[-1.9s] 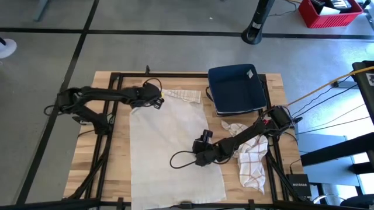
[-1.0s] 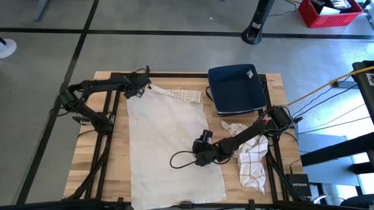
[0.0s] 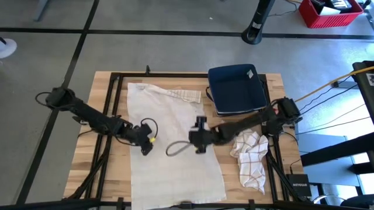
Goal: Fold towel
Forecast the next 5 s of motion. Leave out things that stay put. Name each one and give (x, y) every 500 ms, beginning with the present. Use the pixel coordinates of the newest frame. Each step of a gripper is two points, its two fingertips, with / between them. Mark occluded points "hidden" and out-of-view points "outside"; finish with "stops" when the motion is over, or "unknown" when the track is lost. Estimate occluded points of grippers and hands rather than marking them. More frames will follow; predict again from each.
robot's left gripper: (150, 142)/(153, 146) (149, 141)/(152, 145) (149, 140)/(152, 144) (149, 140)/(152, 143) (150, 139)/(153, 142) (151, 140)/(153, 143) (148, 149)/(150, 153) (153, 153)/(154, 157) (163, 167)/(162, 173) (144, 201)/(144, 208) (137, 205)/outside
robot's right gripper: (191, 137)/(191, 127) (197, 105)/(197, 96) (198, 105)/(197, 97) (198, 95)/(198, 95) (198, 75)/(198, 74) (204, 75)/(205, 71) (191, 102)/(191, 92) (198, 155)/(195, 144) (208, 181)/(205, 169) (223, 196)/(219, 184) (220, 199)/(217, 188)

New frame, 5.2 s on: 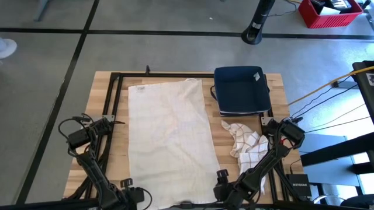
robot's left gripper: (135, 197)/(136, 204) (135, 198)/(136, 202) (127, 178)/(127, 179) (129, 189)/(130, 196) (132, 192)/(132, 200) (132, 194)/(132, 198) (132, 196)/(132, 197) (133, 196)/(133, 197) (134, 197)/(134, 197) (134, 196)/(134, 197) (137, 193)/(137, 193)
robot's right gripper: (219, 197)/(216, 186) (218, 195)/(215, 186) (213, 187)/(213, 185) (211, 188)/(210, 180) (213, 192)/(212, 182) (217, 198)/(215, 188) (220, 205)/(218, 195) outside/(216, 200) (214, 207)/(212, 197) (214, 200)/(213, 197) (213, 184)/(213, 184)

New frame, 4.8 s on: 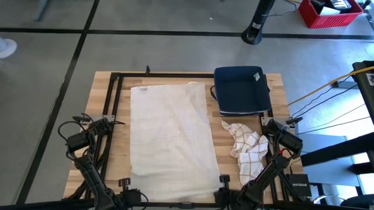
large white checked towel: (173, 145) (171, 139) (171, 143) (169, 142) (169, 132) (168, 128) (168, 127) (167, 121) (164, 115) stops
robot's left gripper: (135, 196)/(135, 196) (138, 185)/(138, 185) (132, 202)/(132, 202) (136, 198)/(136, 198) (137, 155)/(137, 155) (134, 134)/(134, 134) (131, 121)/(131, 121) (127, 108)/(127, 108) (122, 101)/(122, 101) (121, 96)/(121, 96) (122, 96)/(122, 96)
robot's right gripper: (214, 192)/(214, 192) (208, 173)/(208, 173) (212, 184)/(212, 183) (210, 179)/(210, 179) (201, 131)/(201, 131) (198, 115)/(198, 115) (196, 106)/(196, 106) (198, 92)/(198, 92) (195, 91)/(195, 91) (193, 83)/(193, 83) (195, 86)/(195, 86)

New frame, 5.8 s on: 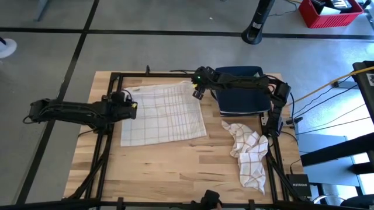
large white checked towel: (163, 114) (165, 122) (167, 130) (169, 137) (176, 144) stops
robot's left gripper: (122, 94)/(128, 95) (135, 113)/(140, 116) (138, 136)/(142, 140) (140, 163)/(143, 167) (149, 154)/(150, 160) (141, 113)/(145, 118) (135, 114)/(140, 119) (138, 118)/(142, 121) (140, 120)/(144, 124) stops
robot's right gripper: (196, 85)/(199, 80) (195, 115)/(195, 109) (201, 133)/(201, 126) (214, 159)/(212, 151) (210, 153)/(207, 144) (197, 117)/(196, 110) (204, 120)/(203, 113) (202, 119)/(201, 112) (206, 121)/(205, 114) (211, 118)/(210, 111) (212, 120)/(211, 114)

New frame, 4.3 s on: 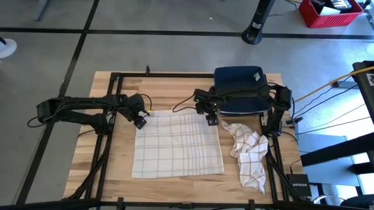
large white checked towel: (177, 144) (177, 144) (177, 144) (177, 144) (179, 142) (180, 141) (180, 137) (180, 132) (178, 124) (177, 120) (177, 116)
robot's left gripper: (140, 121)/(143, 123) (141, 123)/(142, 123) (141, 123)/(142, 123) (141, 123)/(142, 123) (143, 122)/(143, 122) (143, 115)/(143, 115) (146, 114)/(146, 114) (142, 105)/(142, 105) (135, 98)/(135, 98) (134, 92)/(134, 92) (134, 88)/(135, 89)
robot's right gripper: (208, 119)/(206, 112) (212, 120)/(212, 113) (212, 122)/(212, 118) (213, 123)/(213, 118) (213, 115)/(213, 114) (215, 111)/(215, 111) (213, 112)/(213, 112) (212, 103)/(212, 103) (211, 93)/(211, 93) (214, 87)/(214, 87) (213, 85)/(213, 84)

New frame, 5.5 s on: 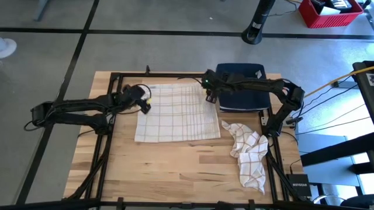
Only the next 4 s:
large white checked towel: (177, 113) (177, 113) (174, 123) (173, 134) stops
robot's left gripper: (144, 93)/(149, 98) (142, 123)/(146, 128) (137, 137)/(141, 142) (144, 142)/(146, 148) (142, 132)/(143, 140) (140, 133)/(140, 140) (140, 133)/(141, 140) (140, 133)/(140, 140) (140, 136)/(140, 137)
robot's right gripper: (209, 91)/(212, 82) (202, 125)/(202, 115) (212, 145)/(211, 136) (207, 156)/(205, 146) (207, 144)/(205, 134) (205, 137)/(204, 128) (207, 139)/(206, 130) (210, 138)/(210, 129) (211, 134)/(210, 132)

